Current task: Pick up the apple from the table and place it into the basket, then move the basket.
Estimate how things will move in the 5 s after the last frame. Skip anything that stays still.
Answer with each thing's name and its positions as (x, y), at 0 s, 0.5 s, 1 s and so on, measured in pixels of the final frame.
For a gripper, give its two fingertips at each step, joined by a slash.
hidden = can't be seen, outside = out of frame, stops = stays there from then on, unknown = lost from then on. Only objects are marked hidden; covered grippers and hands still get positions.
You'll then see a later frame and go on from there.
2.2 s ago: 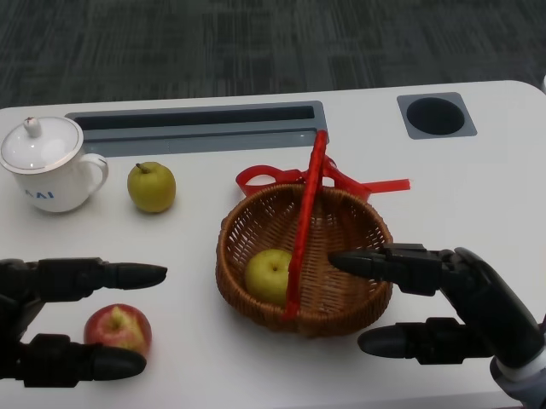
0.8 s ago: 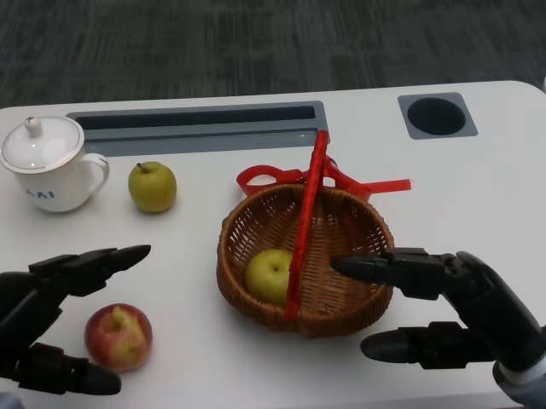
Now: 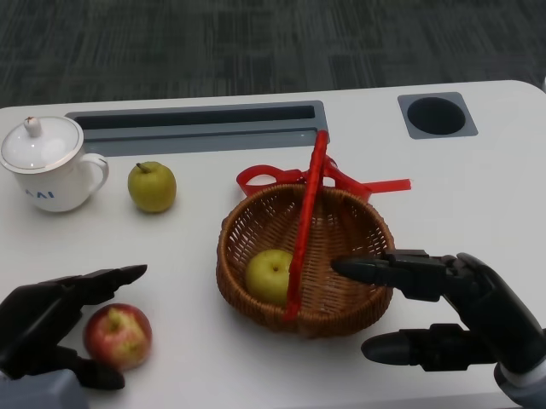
red apple: (119, 337) (122, 329) (118, 318) (135, 290) (169, 249) (221, 225) (243, 219) (275, 238) (324, 295) (330, 255) (328, 254)
yellow-green pear: (272, 277) (272, 277) (272, 277) (272, 277) (272, 277) (272, 277) (272, 277) (270, 277) (265, 277) (276, 260) (276, 264)
left gripper: (146, 268)/(124, 383) (152, 269)/(135, 377) (154, 269)/(133, 360) (171, 239)/(155, 336) (204, 194)/(193, 297) (260, 170)/(242, 277) (282, 166)/(260, 270) (292, 153)/(270, 272) (285, 127)/(267, 284) (252, 153)/(232, 306) (209, 196)/(191, 326)
right gripper: (332, 264)/(362, 349) (332, 267)/(363, 351) (333, 268)/(363, 350) (331, 268)/(362, 349) (329, 268)/(360, 348) (327, 267)/(358, 345) (328, 268)/(359, 347) (328, 269)/(359, 349) (326, 269)/(357, 350) (331, 273)/(366, 356) (328, 282)/(372, 351)

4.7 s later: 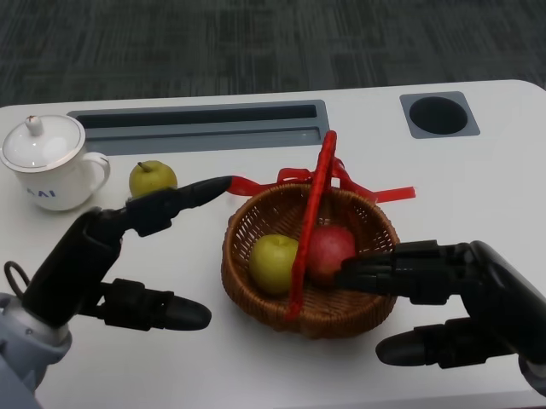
red apple: (328, 254) (328, 254) (326, 254) (315, 247) (319, 238) (340, 229) (378, 191) (435, 157) (463, 152) (466, 155) (467, 157)
wicker basket with red handle: (311, 256) (311, 256) (308, 258) (298, 247) (298, 230) (318, 222) (360, 183) (422, 147) (451, 141) stops
yellow-green pear: (276, 264) (276, 264) (274, 264) (264, 251) (276, 252) (297, 248) (332, 203) (390, 152) (420, 139) stops
left gripper: (231, 180)/(210, 317) (194, 207)/(179, 332) (186, 220)/(172, 340) (191, 223)/(179, 339) (191, 224)/(180, 336) (193, 222)/(183, 330) (192, 226)/(182, 332) (186, 239)/(177, 347) (176, 258)/(167, 368) (171, 269)/(163, 379) (179, 265)/(168, 374)
right gripper: (334, 276)/(377, 351) (324, 287)/(369, 350) (303, 300)/(345, 354) (303, 292)/(331, 346) (307, 278)/(327, 333) (329, 267)/(352, 318) (355, 216)/(375, 268) (395, 168)/(401, 216) (416, 156)/(415, 199) (417, 148)/(416, 197) (416, 134)/(414, 195)

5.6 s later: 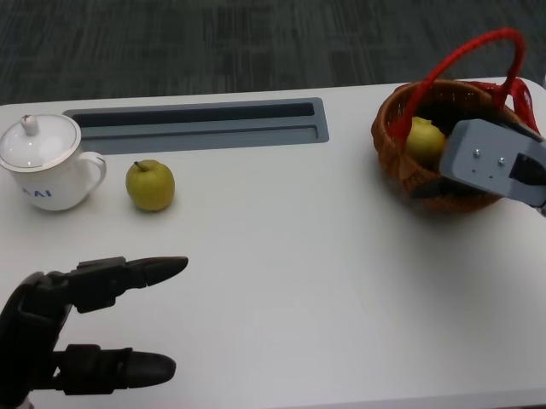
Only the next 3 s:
left gripper: (188, 261)/(175, 367) (188, 254)/(175, 360) (188, 245)/(176, 349) (187, 240)/(175, 343) (183, 239)/(172, 342) stops
right gripper: (415, 116)/(410, 193) (435, 118)/(441, 205) (429, 150)/(439, 243) (379, 194)/(397, 287) (312, 231)/(344, 323) (286, 243)/(323, 331) (283, 245)/(320, 332)

